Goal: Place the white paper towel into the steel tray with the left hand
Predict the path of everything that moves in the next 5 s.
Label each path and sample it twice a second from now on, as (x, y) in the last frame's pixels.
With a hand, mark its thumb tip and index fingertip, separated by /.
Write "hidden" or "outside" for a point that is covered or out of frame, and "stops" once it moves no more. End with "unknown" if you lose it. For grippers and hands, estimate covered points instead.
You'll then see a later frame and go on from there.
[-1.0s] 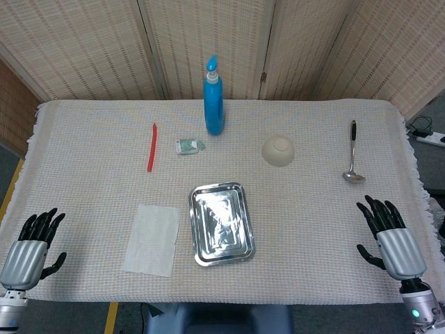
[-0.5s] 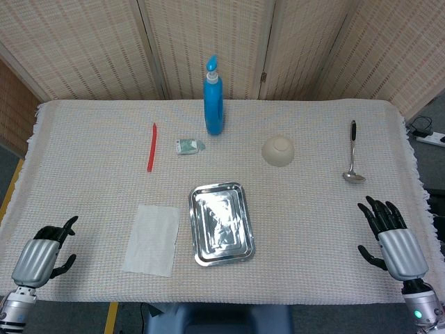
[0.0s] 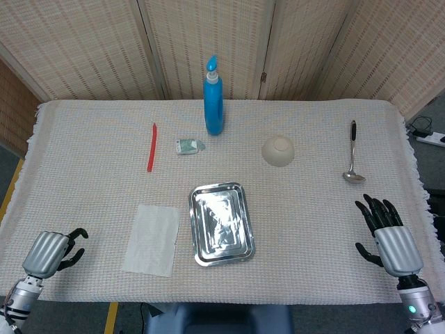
white paper towel: (152, 240) (152, 240) (152, 240) (152, 240) (152, 239) (153, 234) (140, 223) (155, 215) (197, 226) (216, 235) (219, 231)
left robot hand: (83, 249)/(87, 237) (111, 271)/(120, 254) (127, 278)/(136, 262) (133, 273)/(140, 262) (135, 271)/(140, 262) (133, 265)/(137, 257) (123, 250)/(125, 243) (140, 246)/(143, 238) (184, 255)/(188, 249) (208, 264)/(212, 257) (215, 263)/(223, 249)
right robot hand: (357, 244)/(355, 202) (356, 244)/(355, 201) (355, 245)/(355, 202) (355, 245)/(353, 202) (354, 246)/(352, 203) (353, 246)/(350, 204) (353, 249)/(350, 206) (358, 252)/(359, 207) (367, 255)/(372, 208) (377, 257)/(384, 210) (379, 256)/(387, 208)

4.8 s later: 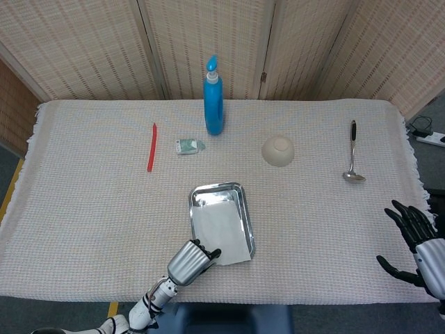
white paper towel: (220, 233) (218, 227) (216, 226) (215, 226) (216, 227) (216, 227) (216, 227) (219, 226) (221, 224) stops
left robot hand: (214, 263)/(218, 256) (217, 262)/(232, 239) (212, 262)/(229, 233) (204, 264)/(222, 232) (192, 264)/(208, 239) (186, 260)/(199, 243) (191, 259)/(205, 241) (194, 258)/(207, 242) (197, 258)/(211, 241) (197, 256)/(211, 238) (194, 257)/(211, 235)
right robot hand: (378, 256)/(385, 209) (381, 255)/(389, 207) (390, 254)/(402, 206) (394, 254)/(409, 206) (390, 255)/(403, 207) (386, 254)/(398, 206) (391, 253)/(405, 205) (395, 252)/(412, 204) (399, 251)/(416, 203) (397, 250)/(414, 202) (393, 252)/(408, 204)

